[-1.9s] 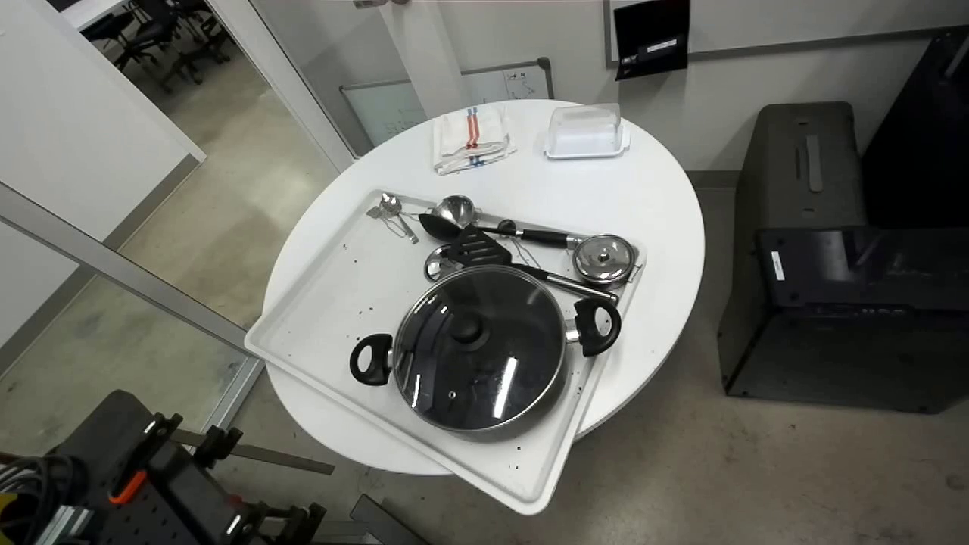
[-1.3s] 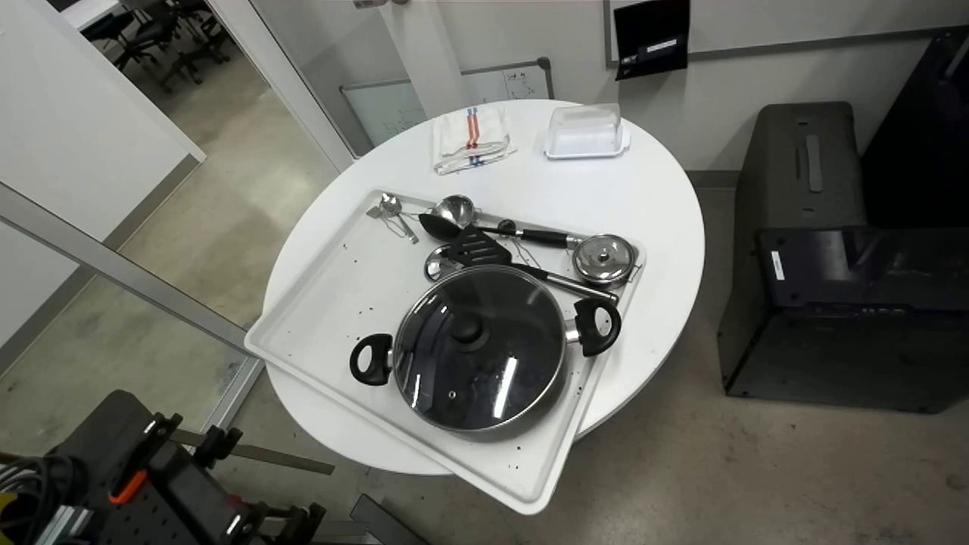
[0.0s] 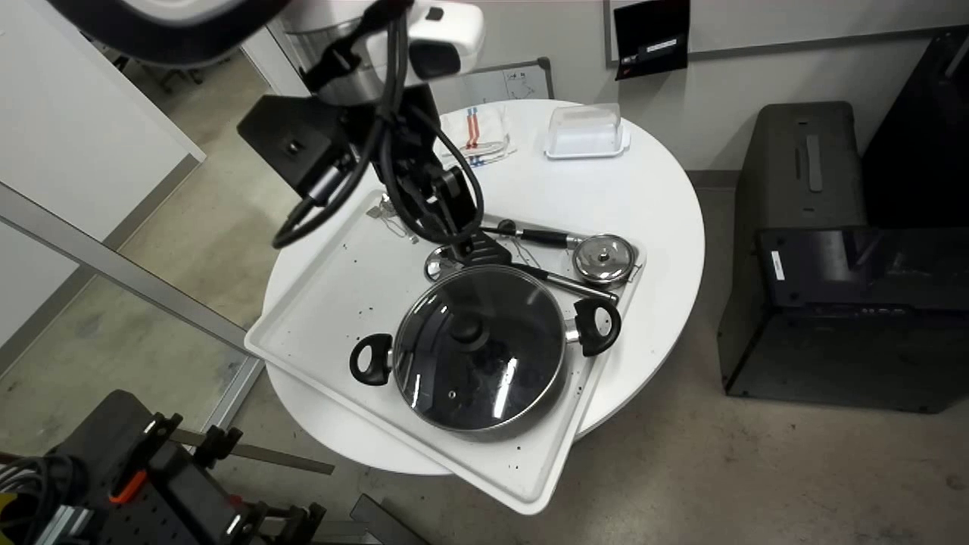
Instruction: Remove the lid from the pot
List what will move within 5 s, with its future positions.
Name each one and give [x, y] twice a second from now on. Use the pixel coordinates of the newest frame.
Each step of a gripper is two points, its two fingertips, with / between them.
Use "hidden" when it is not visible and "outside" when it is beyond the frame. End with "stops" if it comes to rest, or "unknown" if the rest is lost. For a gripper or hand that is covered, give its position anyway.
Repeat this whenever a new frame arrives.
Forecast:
glass pot lid with black knob: [478, 347] [478, 347] [478, 347] [478, 347] [478, 347] [479, 344] [480, 342] [478, 332] [472, 314] [448, 286] [415, 267]
gripper: [466, 256]/[421, 222] [486, 307]/[445, 271] [484, 329]/[446, 293] [476, 335]/[440, 300] [478, 346]/[445, 309] [476, 346]/[456, 322] [476, 341]/[459, 321] [477, 337]/[460, 316] [470, 313]/[452, 294] [444, 281]/[425, 269] [412, 256]/[391, 252]

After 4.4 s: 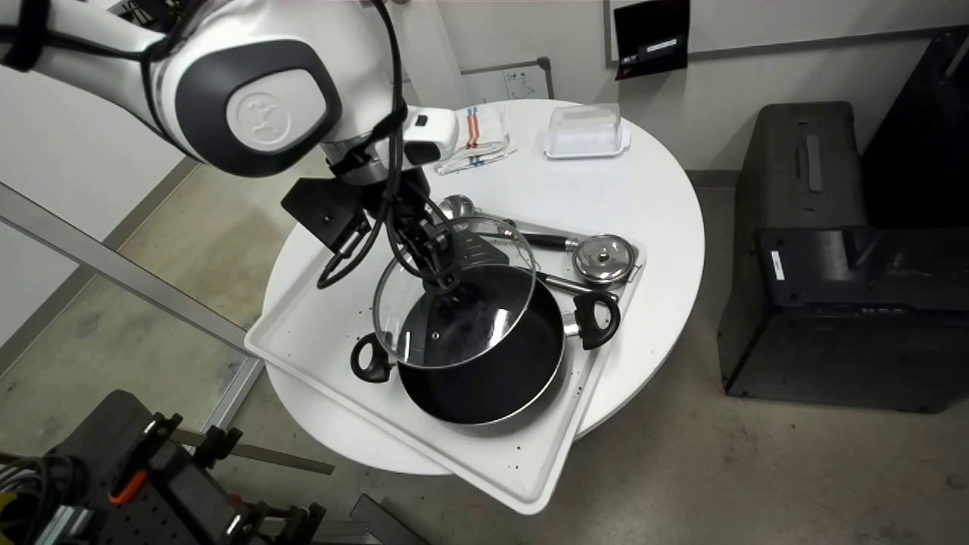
glass pot lid with black knob: [454, 291] [422, 269] [391, 259] [369, 281] [359, 297] [356, 299] [353, 301] [355, 304] [366, 309] [378, 313] [381, 315]
gripper: [451, 286]/[431, 273] [419, 260]/[398, 255] [387, 249]/[367, 249] [365, 270]/[345, 274] [356, 285]/[336, 290] [352, 289]/[332, 295] [350, 291]/[329, 296] [349, 291]/[328, 296] [353, 298]/[333, 303] [379, 302]/[358, 305] [383, 302]/[354, 306]

